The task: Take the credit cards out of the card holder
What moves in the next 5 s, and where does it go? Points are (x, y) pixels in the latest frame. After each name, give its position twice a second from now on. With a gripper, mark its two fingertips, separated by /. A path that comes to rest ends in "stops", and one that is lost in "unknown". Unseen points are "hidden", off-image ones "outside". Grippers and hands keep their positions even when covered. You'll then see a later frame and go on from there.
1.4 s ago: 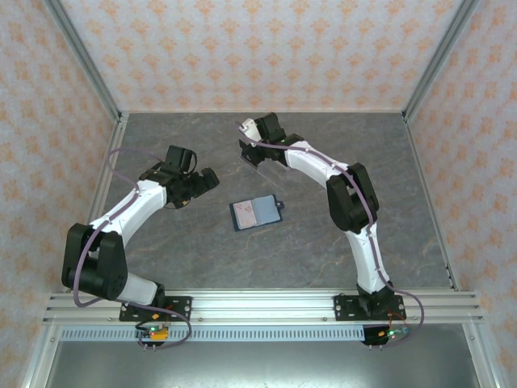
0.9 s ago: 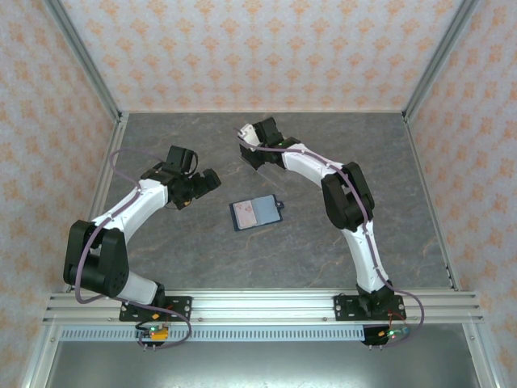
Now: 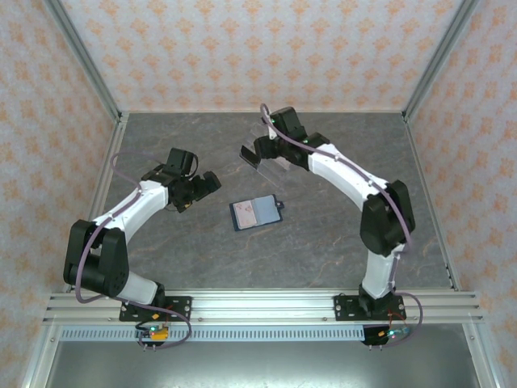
robot's left gripper: (192, 202)/(215, 187) (197, 208)/(221, 194) (201, 210)/(224, 196) (209, 213)/(233, 200) (233, 209)/(244, 203) (241, 209)/(245, 206) (244, 209)/(247, 207) (244, 209)/(246, 208) (247, 209)/(248, 208) (250, 209)/(252, 208) (240, 206)/(244, 204)
robot's right gripper: (259, 147)/(273, 143) (249, 198)/(261, 198) (248, 206)/(256, 207) (256, 204)/(262, 206) (259, 200)/(263, 202) (260, 203)/(263, 205) stops

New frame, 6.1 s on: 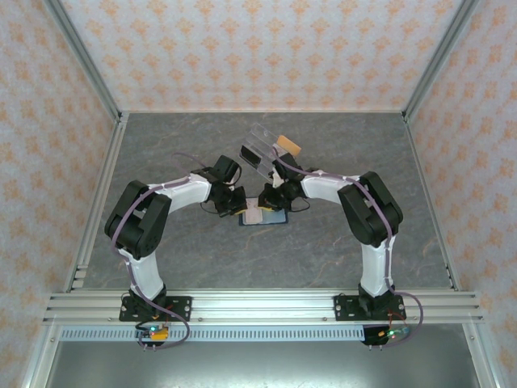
pale pink credit card: (254, 210) (254, 211) (255, 211) (256, 211) (256, 210) (257, 209) (258, 209) (260, 209) (262, 206) (270, 194) (259, 180)
robot's left gripper: (244, 210)/(244, 210) (244, 210)/(244, 210) (244, 210)/(244, 210) (246, 210)/(246, 210) (247, 210)/(247, 210) (246, 210)/(246, 210) (246, 210)/(246, 210) (246, 210)/(246, 210) (246, 210)/(246, 210) (236, 207)/(246, 203) (244, 185)/(254, 174)
robot's right gripper: (259, 207)/(262, 207) (263, 207)/(263, 207) (263, 208)/(266, 209) (262, 210)/(265, 211) (264, 209)/(264, 209) (266, 208)/(266, 208) (267, 207)/(271, 209) (266, 208)/(269, 210) (270, 206)/(270, 206) (277, 193)/(277, 193) (266, 177)/(266, 177)

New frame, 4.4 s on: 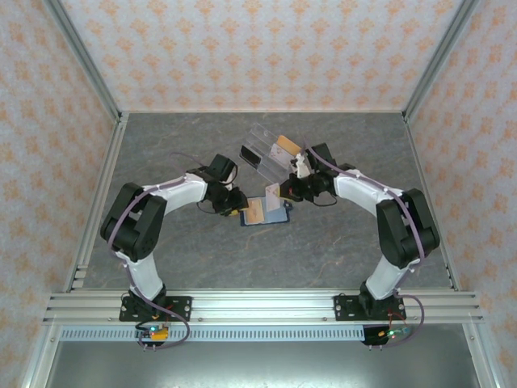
pale pink credit card: (273, 197) (259, 182) (259, 171) (259, 164) (262, 162) (278, 154) (283, 149) (282, 153) (281, 155) (281, 155) hidden
robot's left gripper: (239, 211)/(245, 208) (241, 186)/(252, 175) (253, 173)/(255, 169) (255, 166)/(255, 166) (251, 172)/(254, 167) (217, 195)/(236, 183) (207, 201)/(231, 189) (206, 202)/(230, 191) (207, 203)/(232, 191) (207, 203)/(232, 191) (202, 202)/(227, 191)
robot's right gripper: (279, 195)/(279, 196) (267, 181)/(267, 181) (266, 168)/(266, 168) (265, 161)/(266, 163) (264, 162)/(264, 162) (283, 148)/(283, 148) (285, 141)/(285, 141) (282, 148)/(282, 148) (280, 151)/(281, 150) (278, 149)/(284, 145) (267, 170)/(280, 166)

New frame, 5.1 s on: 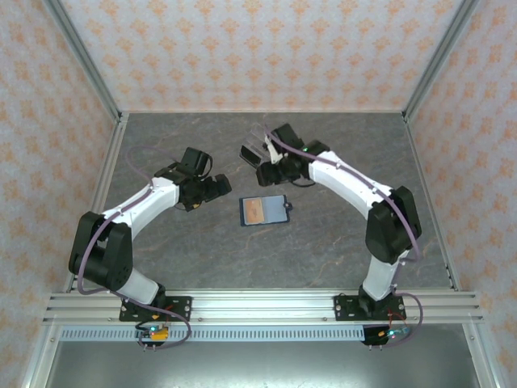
robot's left gripper: (200, 202)/(225, 190) (198, 201)/(223, 188) (202, 201)/(227, 188) (225, 202)/(241, 193) (244, 210)/(250, 207) (247, 210)/(252, 208) (247, 211)/(252, 208) (248, 211)/(254, 208) (245, 213)/(252, 210) (241, 213)/(248, 211) (247, 213)/(253, 212)
robot's right gripper: (263, 179)/(276, 176) (258, 205)/(269, 205) (260, 210)/(269, 210) (264, 210)/(269, 210) stops

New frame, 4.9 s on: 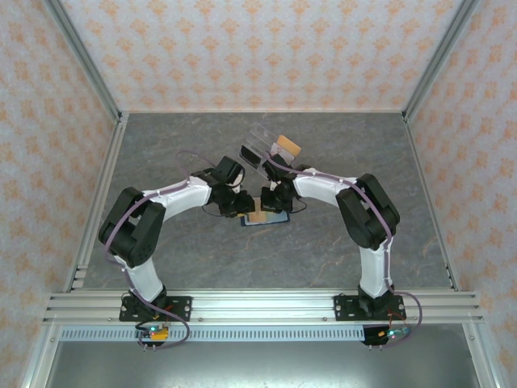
orange credit card: (257, 210) (257, 210) (257, 210) (257, 210) (257, 210) (257, 210) (257, 210) (259, 209) (263, 208) (268, 207) (274, 207)
robot's left gripper: (246, 213)/(252, 211) (246, 217)/(252, 215) (248, 217)/(253, 215) (248, 217)/(252, 216) (246, 215)/(252, 213) (247, 214)/(253, 212) (247, 215)/(254, 213) (250, 215)/(255, 213) (256, 211)/(262, 209) (270, 205)/(280, 200) (270, 205)/(282, 199)
robot's right gripper: (265, 210)/(267, 211) (265, 210)/(267, 211) (265, 210)/(267, 211) (265, 210)/(267, 211) (266, 210)/(267, 211) (266, 210)/(267, 211) (266, 210)/(267, 211) (266, 210)/(267, 211) (268, 201)/(273, 202) (287, 192)/(293, 194) (291, 190)/(299, 193)

